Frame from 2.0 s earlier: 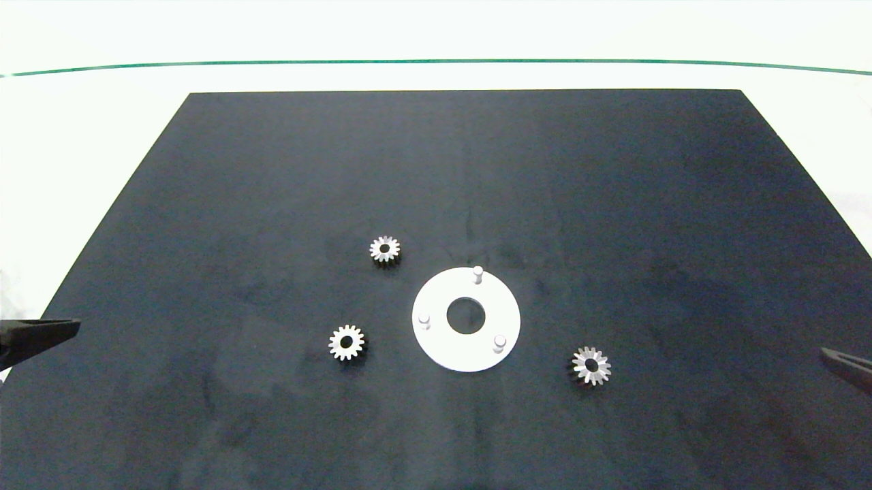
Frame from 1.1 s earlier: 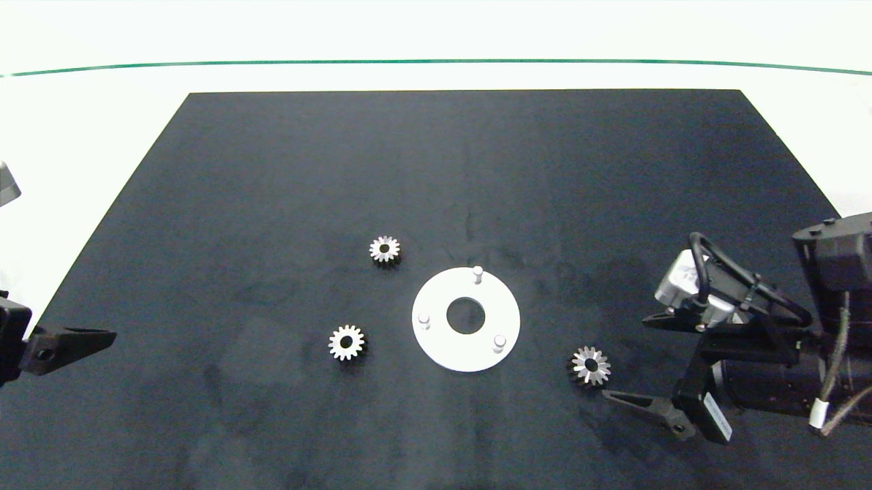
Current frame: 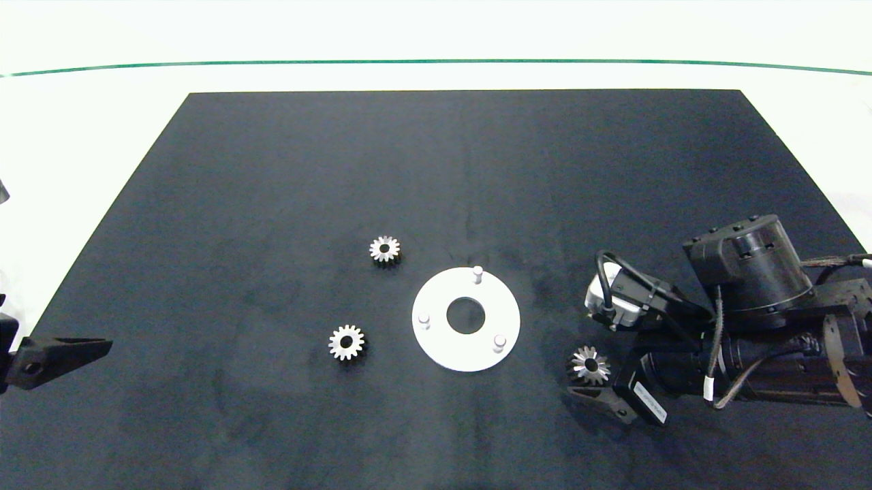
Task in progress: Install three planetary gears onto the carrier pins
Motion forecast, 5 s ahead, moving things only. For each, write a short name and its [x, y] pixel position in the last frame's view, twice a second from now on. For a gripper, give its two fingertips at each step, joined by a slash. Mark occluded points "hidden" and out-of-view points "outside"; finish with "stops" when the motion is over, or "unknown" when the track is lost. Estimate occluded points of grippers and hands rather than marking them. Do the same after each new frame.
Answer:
small silver gear: [590, 366] [590, 366] [590, 366] [590, 366] [578, 357] [538, 331] [506, 332] [500, 335] [500, 334] [499, 337] [497, 340]
robot's left gripper: outside/[100, 343] outside/[99, 343] outside/[95, 348] outside/[93, 346] outside/[93, 344] outside/[85, 338] outside/[74, 331] stops
robot's right gripper: [576, 381]/[609, 324] [578, 381]/[605, 333] [579, 378]/[600, 341] [580, 375]/[595, 347] [577, 364]/[589, 342] [532, 333]/[546, 308] [496, 338]/[510, 313] [494, 343]/[507, 319] [494, 341]/[508, 317] [494, 341]/[508, 317] [476, 367]/[517, 299]

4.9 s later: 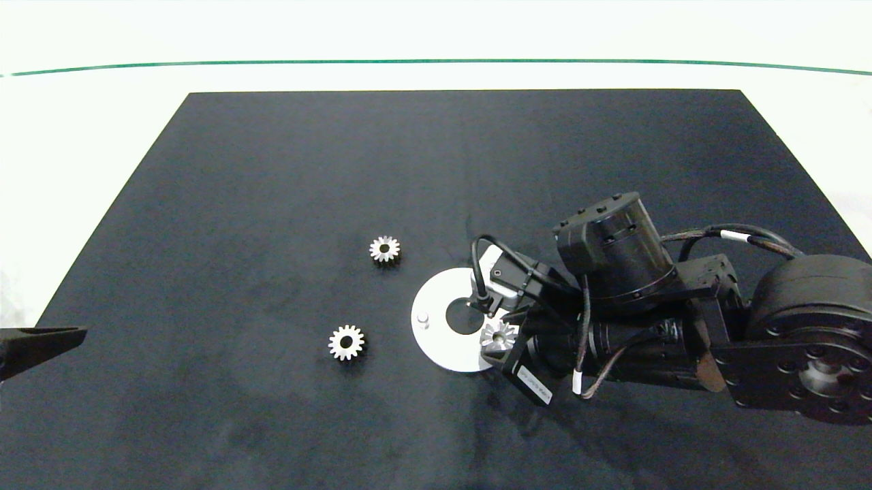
robot's left gripper: outside/[74, 332] outside/[77, 331] [50, 258]/[155, 295] [183, 279]/[266, 332] [285, 291]/[355, 352] [313, 297]/[372, 350] [321, 308]/[377, 360] [326, 316]/[381, 369] [330, 324]/[377, 371] [343, 325]/[381, 362] [346, 331]/[376, 360]
robot's right gripper: [477, 367]/[518, 298] [495, 350]/[541, 284] [671, 301]/[753, 249] outside outside outside outside outside stops

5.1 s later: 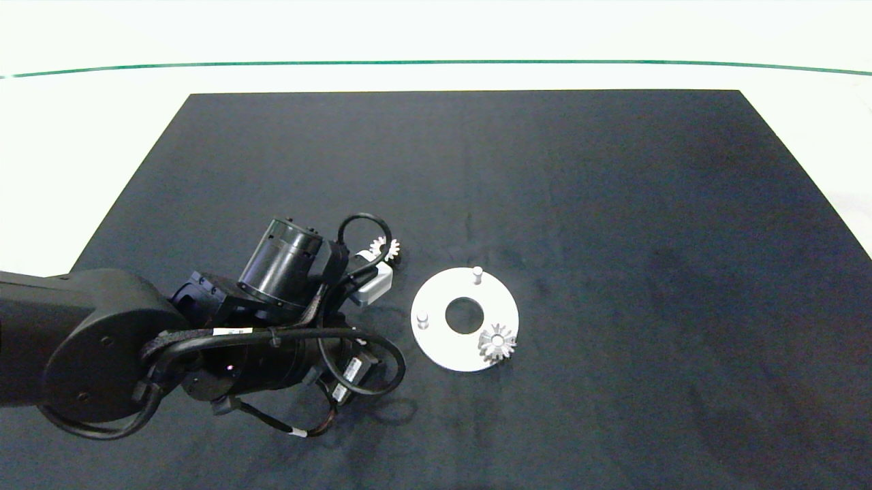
small silver gear: [347, 343] [350, 346] [352, 346] [364, 334] [400, 315] [421, 310] [431, 313] [432, 315] [425, 312] stops
robot's left gripper: [346, 332]/[375, 360] [349, 338]/[369, 359] [352, 343]/[364, 355] [366, 328]/[376, 340] [409, 295]/[420, 307] [426, 302]/[436, 314] [432, 307]/[442, 318] [434, 310]/[444, 321] [425, 304]/[435, 316] stops

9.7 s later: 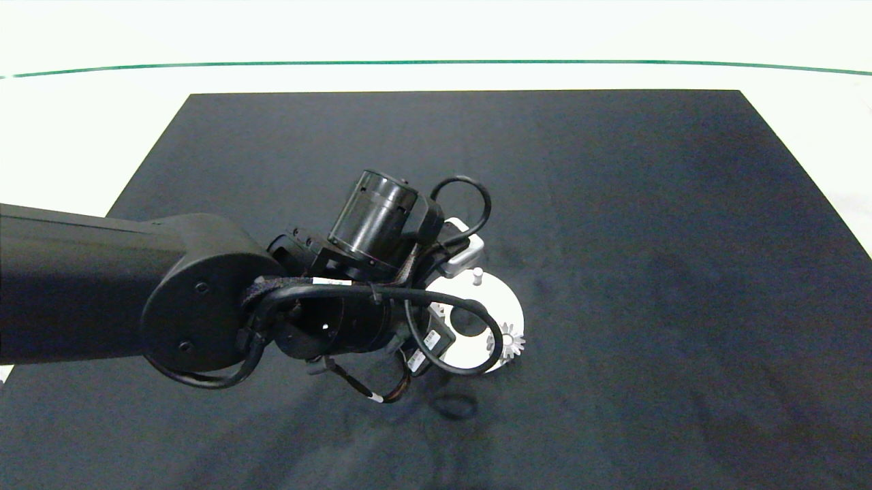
robot's left gripper: [426, 308]/[436, 319] [424, 312]/[434, 324] [419, 313]/[432, 329] [404, 292]/[454, 353] [398, 232]/[461, 279] [368, 214]/[429, 249] [379, 228]/[435, 261] [375, 233]/[425, 263] [371, 235]/[412, 260] [371, 243]/[403, 264] [378, 245]/[402, 261]

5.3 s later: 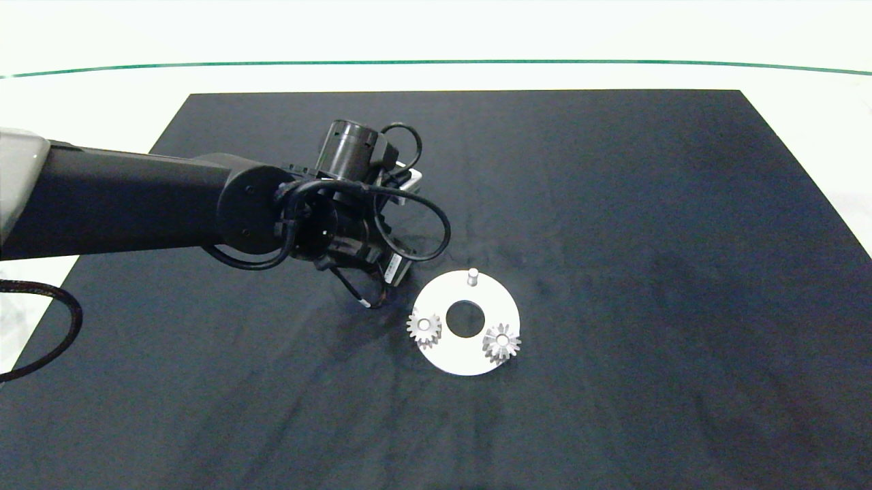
robot's left gripper: [381, 247]/[400, 260] [383, 251]/[395, 259] [402, 238]/[415, 247] [458, 238]/[472, 249] [469, 245]/[482, 257] [475, 252]/[488, 263] [467, 259]/[479, 271] [467, 261]/[479, 273] [469, 261]/[480, 273] [469, 261]/[481, 273] [449, 243]/[500, 297]

